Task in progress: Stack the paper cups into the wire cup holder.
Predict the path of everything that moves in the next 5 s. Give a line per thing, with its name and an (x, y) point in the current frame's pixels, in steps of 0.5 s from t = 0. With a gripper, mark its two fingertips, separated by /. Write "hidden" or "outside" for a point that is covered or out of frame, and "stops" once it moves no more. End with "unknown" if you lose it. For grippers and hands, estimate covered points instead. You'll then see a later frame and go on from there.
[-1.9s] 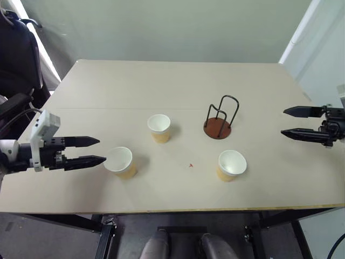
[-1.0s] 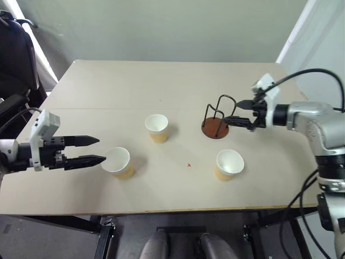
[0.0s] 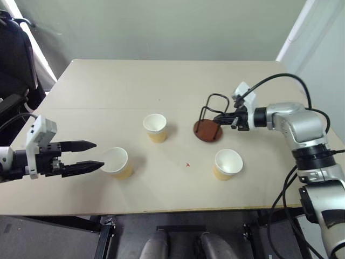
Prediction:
wire cup holder with wooden base: (210, 121) (199, 141) (188, 160) (186, 160) stops
yellow paper cup: (227, 164) (227, 164) (226, 164) (226, 164) (227, 164) (224, 164) (226, 164) (222, 155) (203, 119) (190, 136) (183, 154)
left gripper: (97, 145)/(105, 163) (98, 144)/(105, 162) (99, 143)/(106, 161) (97, 141)/(105, 159) (113, 132)/(116, 154) (125, 139)/(126, 165) (125, 146)/(126, 173) (120, 144)/(123, 171) (119, 142)/(121, 168) (118, 145)/(121, 172) (115, 150)/(118, 177)
right gripper: (215, 118)/(213, 120) (203, 138)/(202, 141) (191, 159)/(191, 162) (195, 149)/(194, 172) (233, 148)/(235, 176) (231, 160)/(236, 188) (223, 167)/(227, 185) (223, 159)/(223, 165) (211, 119)/(208, 129) (197, 132)/(198, 143) (203, 130)/(213, 156)

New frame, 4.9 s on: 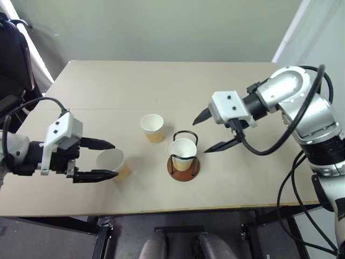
wire cup holder with wooden base: (184, 160) (182, 160) (184, 160) (185, 160) (187, 160) (188, 160) (189, 160) (190, 160) (191, 160) (192, 160) (194, 160)
yellow paper cup: (183, 154) (182, 154) (184, 154) (185, 154) (187, 154) (188, 154) (189, 154) (190, 154) (191, 154) (193, 154) (195, 154)
yellow paper cup: (113, 164) (111, 165) (111, 165) (142, 145) (174, 125) (186, 124) (186, 135) (187, 141) (191, 147) (194, 149) (196, 149)
yellow paper cup: (152, 128) (150, 129) (152, 129) (154, 129) (156, 129) (157, 129) (159, 129) (160, 129) (161, 129) (163, 129) (164, 128)
left gripper: (115, 147)/(119, 174) (111, 162)/(111, 190) (109, 164)/(110, 178) (137, 145)/(139, 157) (164, 126)/(169, 136) (176, 125)/(181, 135) (178, 138)/(182, 146) (184, 134)/(180, 150) (192, 130)/(178, 154) (175, 122)/(165, 148) (158, 119)/(156, 141)
right gripper: (192, 125)/(204, 152) (244, 149)/(248, 172) (243, 144)/(244, 168) (245, 143)/(246, 166) (248, 142)/(248, 165) (251, 142)/(249, 165) (254, 142)/(251, 166) (256, 136)/(253, 161) (257, 128)/(255, 155) (259, 127)/(257, 154) (261, 128)/(257, 155)

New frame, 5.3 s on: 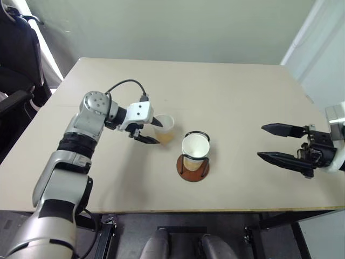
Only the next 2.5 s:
yellow paper cup: (164, 128) (184, 107) (204, 110) (201, 128) (197, 146) (193, 147)
left gripper: (163, 126)/(160, 142) (178, 108)/(178, 117) (195, 110)/(197, 117) (195, 123)/(192, 133) (195, 137)/(187, 149) (172, 115)/(167, 139)
right gripper: (261, 127)/(257, 154) (261, 127)/(257, 153) (263, 127)/(258, 153) (264, 128)/(258, 153) (265, 128)/(259, 154) (263, 135)/(260, 159)

